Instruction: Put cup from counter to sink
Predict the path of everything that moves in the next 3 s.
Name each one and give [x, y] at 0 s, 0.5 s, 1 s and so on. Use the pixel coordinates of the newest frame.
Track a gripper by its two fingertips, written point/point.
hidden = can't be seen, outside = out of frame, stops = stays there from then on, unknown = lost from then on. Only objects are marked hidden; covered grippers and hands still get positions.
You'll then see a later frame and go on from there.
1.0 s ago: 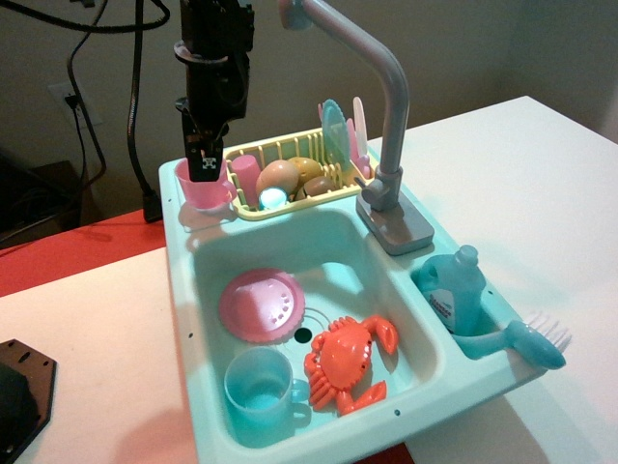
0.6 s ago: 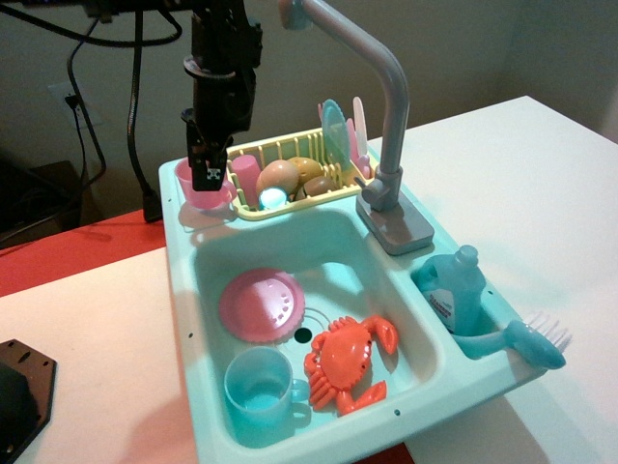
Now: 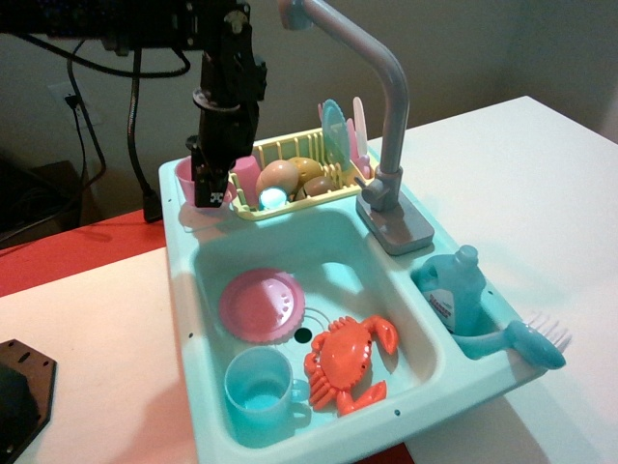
pink cup: [204, 185] [205, 183] [229, 171] [261, 215] [283, 248] [282, 259] [282, 270]
black robot gripper: [209, 207]/[204, 178] [209, 208]/[206, 194] [232, 200]/[229, 189] [267, 252]/[264, 240] [292, 288]/[289, 276] [292, 299]/[288, 286] [292, 310]/[288, 297]

